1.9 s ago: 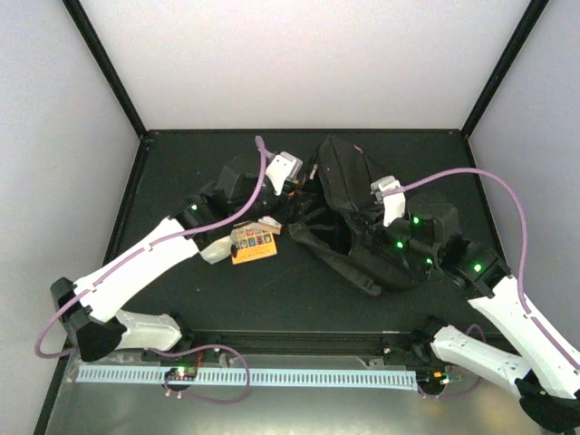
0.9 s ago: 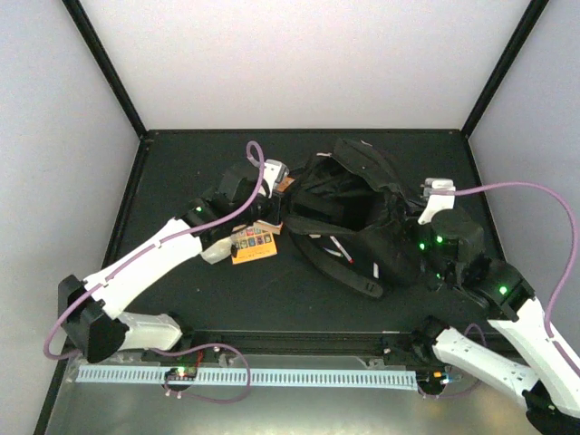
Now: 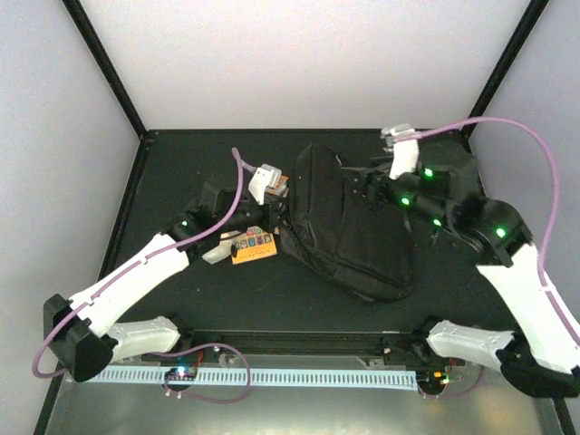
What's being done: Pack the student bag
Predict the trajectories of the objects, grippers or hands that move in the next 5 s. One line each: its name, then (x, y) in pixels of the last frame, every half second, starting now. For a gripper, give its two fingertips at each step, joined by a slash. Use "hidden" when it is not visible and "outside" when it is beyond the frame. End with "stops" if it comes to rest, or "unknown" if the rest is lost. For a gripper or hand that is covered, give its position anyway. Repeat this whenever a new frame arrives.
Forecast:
black backpack: (348, 226) (349, 227) (348, 228) (348, 230) (348, 230) (349, 229) (349, 228) (358, 223) (366, 227) (366, 232) (367, 240)
left gripper: (291, 211)/(290, 217) (294, 214)/(293, 219) (293, 215)/(292, 220) (292, 216)/(291, 221) (291, 216)/(290, 222) (287, 219)/(286, 224) (279, 222)/(279, 228) (281, 224)/(281, 229) (299, 205)/(294, 224) (312, 197)/(305, 217) (316, 199)/(310, 211)
right gripper: (344, 169)/(348, 188) (308, 158)/(308, 179) (307, 159)/(307, 174) (305, 160)/(306, 170) (314, 161)/(314, 168) (345, 160)/(345, 166) (390, 164)/(390, 170) (408, 157)/(407, 164) (392, 158)/(391, 165) (379, 166)/(378, 173) (375, 178)/(374, 184)

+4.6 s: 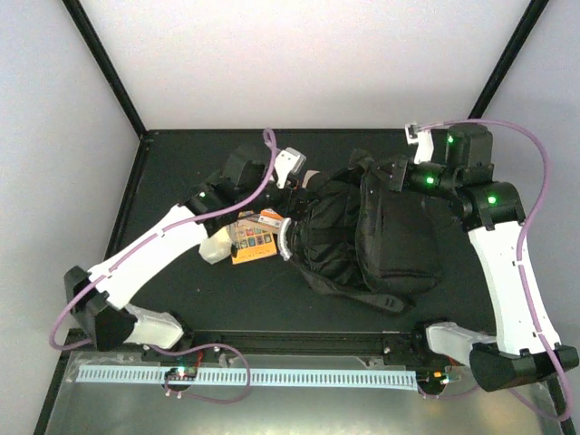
black backpack: (365, 234) (368, 243) (366, 245) (378, 239) (390, 234) (437, 226) (466, 237) stops
left gripper: (315, 197)/(308, 215) (316, 199)/(311, 209) (310, 202)/(306, 210) (310, 203)/(308, 209) (311, 203)/(310, 208) (319, 209)/(317, 216) (348, 223)/(344, 232) (375, 229)/(370, 241) (389, 235)/(382, 250) (391, 243)/(383, 259) (393, 250)/(385, 269)
right gripper: (377, 169)/(376, 175) (374, 181)/(373, 188) (376, 183)/(375, 189) (396, 181)/(395, 188) (416, 179)/(414, 186) (465, 209)/(463, 216) (494, 237)/(491, 243) (491, 240)/(488, 247) stops

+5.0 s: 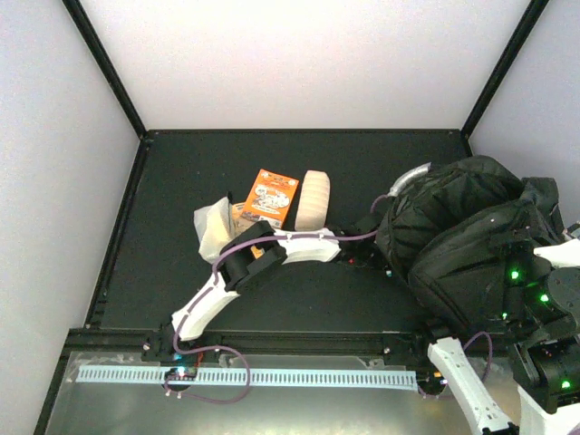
black backpack: (469, 239) (467, 238) (452, 238) (411, 239) (399, 241) (388, 244) (379, 246) (370, 247) (355, 249) (345, 254) (345, 265)
blue-capped marker: hidden (318, 254) (277, 264) stops
red-capped marker: (338, 245) hidden (311, 241) (306, 242) (306, 242) (306, 242) (306, 242) hidden hidden hidden hidden
green-capped marker: (382, 256) (364, 255) (305, 248) (304, 247) (304, 247) (304, 247) (304, 247) hidden hidden hidden hidden
left gripper: (393, 251)/(385, 269) (378, 249)/(371, 268) (317, 243)/(312, 259) (307, 227)/(303, 243) (293, 224)/(290, 241) (292, 227)/(289, 241) (297, 232)/(294, 241) (296, 228)/(293, 238) (290, 219)/(290, 235) (281, 205)/(289, 232) (279, 194)/(294, 230)
right gripper: (494, 242)/(491, 248) (491, 241)/(488, 247) (476, 229)/(473, 235) (431, 202)/(429, 208) (413, 194)/(411, 201) (394, 189)/(392, 196) (379, 187)/(377, 193) (364, 188)/(364, 194) (344, 191)/(344, 198) (327, 200)/(328, 206) (322, 213)/(323, 220)

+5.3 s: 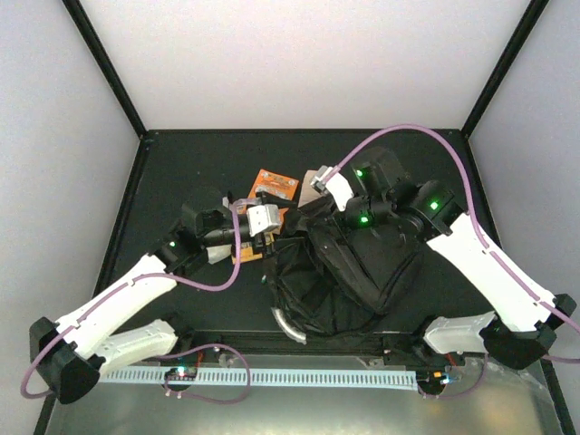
black backpack: (343, 268) (343, 273) (343, 269) (339, 262) (343, 254) (351, 239) (353, 229) (351, 229) (355, 231) (359, 233) (361, 234)
beige pencil case: (309, 203) (308, 202) (306, 201) (304, 199) (300, 195) stops
left gripper: (296, 204)/(301, 239) (303, 218)/(302, 226) (302, 210)/(302, 217) (301, 201)/(302, 208) (304, 199)/(305, 206) (288, 187)/(286, 196) (274, 185)/(272, 197) (273, 197)/(271, 212) (280, 204)/(274, 218) (287, 211)/(276, 224) (292, 216)/(278, 229)
right gripper: (321, 221)/(322, 227) (322, 223)/(323, 229) (351, 237)/(351, 244) (355, 258)/(355, 264) (354, 229)/(353, 236) (355, 214)/(353, 221) (352, 209)/(351, 215) (350, 216)/(348, 222) (359, 217)/(357, 223) (368, 218)/(366, 224) (374, 219)/(372, 225)

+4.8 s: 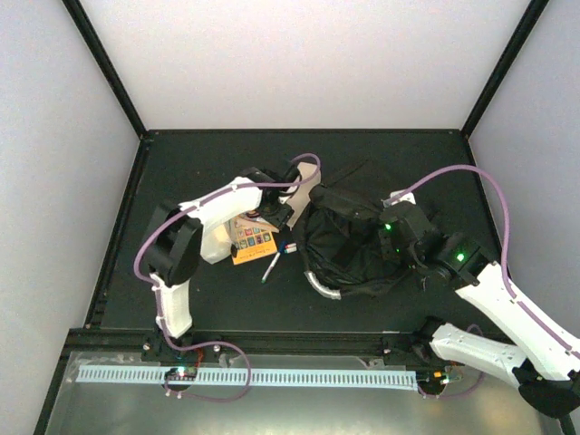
black backpack: (362, 234) (361, 234) (360, 235) (360, 236) (359, 234) (355, 229) (352, 218) (353, 217) (353, 216) (349, 218) (346, 222)
orange Treehouse book: (266, 198) (264, 196) (262, 194) (259, 191) (263, 180) (255, 153) (254, 175) (285, 209) (313, 239) (317, 242) (319, 249)
left gripper: (292, 216)/(278, 228) (292, 217)/(278, 230) (292, 219)/(278, 231) (292, 220)/(277, 233) (281, 214)/(270, 220) (260, 194)/(250, 192) (247, 210)/(237, 208) (261, 238)/(256, 240) (275, 262)/(273, 267) (279, 256)/(278, 261) (286, 254)/(284, 259)
right gripper: (373, 218)/(372, 225) (374, 219)/(372, 225) (375, 219)/(373, 225) (375, 219)/(373, 226) (376, 218)/(374, 224) (367, 211)/(366, 218) (358, 196)/(357, 202) (357, 193)/(355, 199) (357, 192)/(355, 198) (364, 195)/(363, 201) (364, 195)/(362, 202)

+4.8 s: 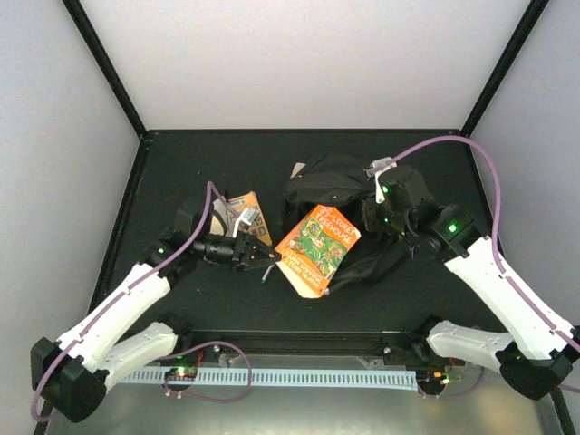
black backpack: (348, 221) (344, 223) (338, 222) (339, 220) (340, 225) (347, 221) (361, 227) stops
orange Treehouse book: (317, 250) (321, 248) (320, 225) (323, 215) (331, 219) (340, 207) (371, 206) stops
beige pencil case: (296, 195) (292, 197) (286, 202) stops
translucent white pouch: (213, 231) (213, 231) (213, 231) (213, 231) (213, 231) (213, 231) (213, 231) (210, 232) (202, 234) stops
left gripper: (282, 256)/(280, 260) (292, 251)/(289, 258) (298, 230)/(295, 237) (303, 218)/(300, 225) (303, 209)/(301, 221) (280, 207)/(282, 224) (284, 218)/(282, 225) (259, 222)/(255, 235) (236, 231)/(229, 244) (244, 232)/(236, 244) (239, 233)/(235, 244)
right gripper: (365, 195)/(363, 201) (361, 196)/(359, 202) (360, 195)/(358, 201) (360, 196)/(358, 202) (362, 195)/(360, 201) (376, 182)/(374, 188) (395, 186)/(393, 192) stops

